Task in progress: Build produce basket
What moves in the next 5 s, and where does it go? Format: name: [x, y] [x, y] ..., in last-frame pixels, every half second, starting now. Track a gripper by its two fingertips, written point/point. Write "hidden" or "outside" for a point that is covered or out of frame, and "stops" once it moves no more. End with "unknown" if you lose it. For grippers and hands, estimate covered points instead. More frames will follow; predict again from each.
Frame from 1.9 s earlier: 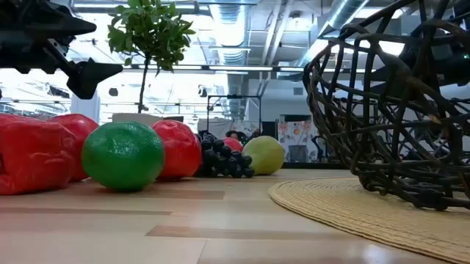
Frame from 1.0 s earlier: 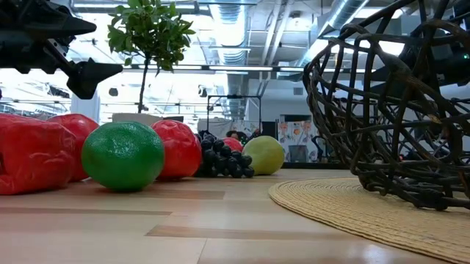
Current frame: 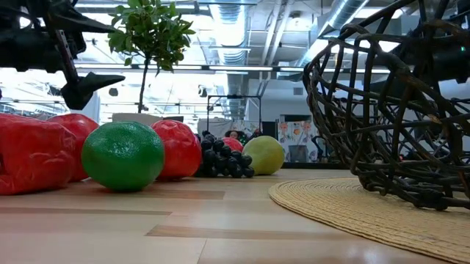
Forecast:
round red fruit: [70, 147] [70, 147] [70, 147] [70, 147] [68, 147] [66, 147] [61, 147] stops
robot's left gripper: [125, 81]/[116, 37] [128, 77]/[127, 38] [136, 14]/outside [141, 12]/outside [145, 85]/[113, 66] [140, 129]/[109, 118] [130, 154]/[94, 151] [127, 160]/[100, 159] [141, 142]/[124, 140] [205, 54]/[203, 40] outside
robot's right gripper: [371, 79]/[370, 103] [370, 67]/[370, 102] [373, 55]/[369, 92] [373, 60]/[370, 97] [375, 59]/[371, 97] [375, 66]/[372, 103] [374, 66]/[372, 103] [374, 69]/[373, 106] [374, 71]/[374, 108] stops

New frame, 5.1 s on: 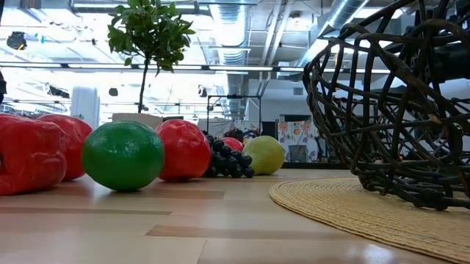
robot's left gripper: outside outside outside outside outside [364, 6]/outside [395, 67]/[420, 48] [389, 66]/[416, 54] [318, 26]/[337, 5] [249, 60]/[268, 50] [246, 122]/[268, 119]
robot's right gripper: [375, 74]/[374, 110] [375, 82]/[376, 117] [374, 83]/[376, 118] [374, 82]/[376, 118] [374, 82]/[376, 118] [374, 85]/[377, 120] stops

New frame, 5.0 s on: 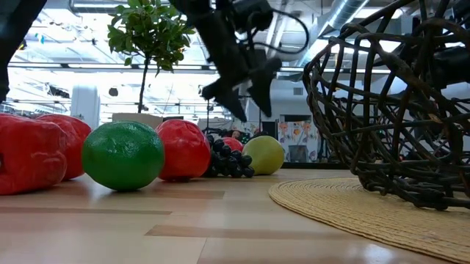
yellow-green pear: [262, 155] [262, 155] [263, 155] [266, 155] [267, 155] [273, 111] hidden hidden hidden hidden hidden
robot's left gripper: [246, 122]/[268, 119] [248, 133]/[270, 129] [247, 150]/[273, 148] [244, 162]/[271, 162] [249, 163]/[267, 162] [257, 118]/[275, 105] outside outside outside outside outside

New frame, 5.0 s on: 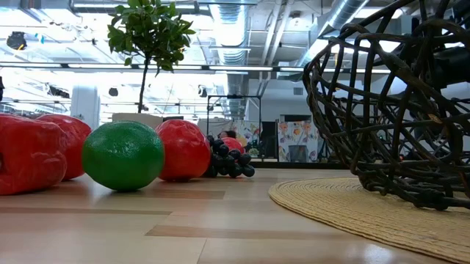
robot's left gripper: outside outside outside [340, 18]/outside outside outside outside outside outside outside [444, 81]/outside

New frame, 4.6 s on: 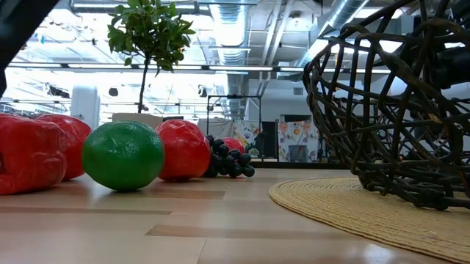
yellow-green pear: hidden hidden [441, 132] [433, 139] stops
red pomegranate: [180, 150] [180, 150] [180, 150] [180, 150] [180, 150] [180, 150] [180, 150] [182, 150] [192, 144] [230, 98] [267, 43]
robot's left gripper: outside [447, 91]/outside [424, 117]/outside [320, 12]/outside outside [193, 67]/[209, 50] [181, 130]/[196, 121] [172, 145]/[187, 138] [175, 145]/[191, 135] [218, 104]/[239, 81] outside

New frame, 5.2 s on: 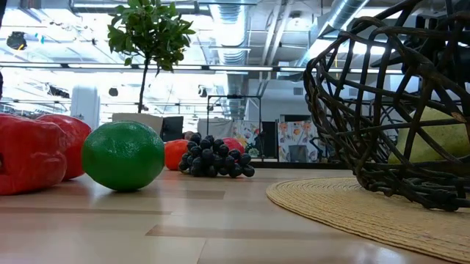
red pomegranate: hidden hidden hidden hidden hidden hidden hidden hidden hidden [347, 2] [389, 8]
robot's left gripper: outside outside outside outside outside outside outside outside outside [330, 11]/outside [365, 10]/outside
robot's right gripper: [377, 88]/[378, 123] [377, 88]/[378, 123] [377, 88]/[378, 123] [376, 88]/[378, 123] [376, 88]/[378, 123] [374, 63]/[371, 101] [384, 21]/[370, 61] outside/[392, 8] outside/[395, 28] outside/[395, 34] [409, 5]/[397, 45]

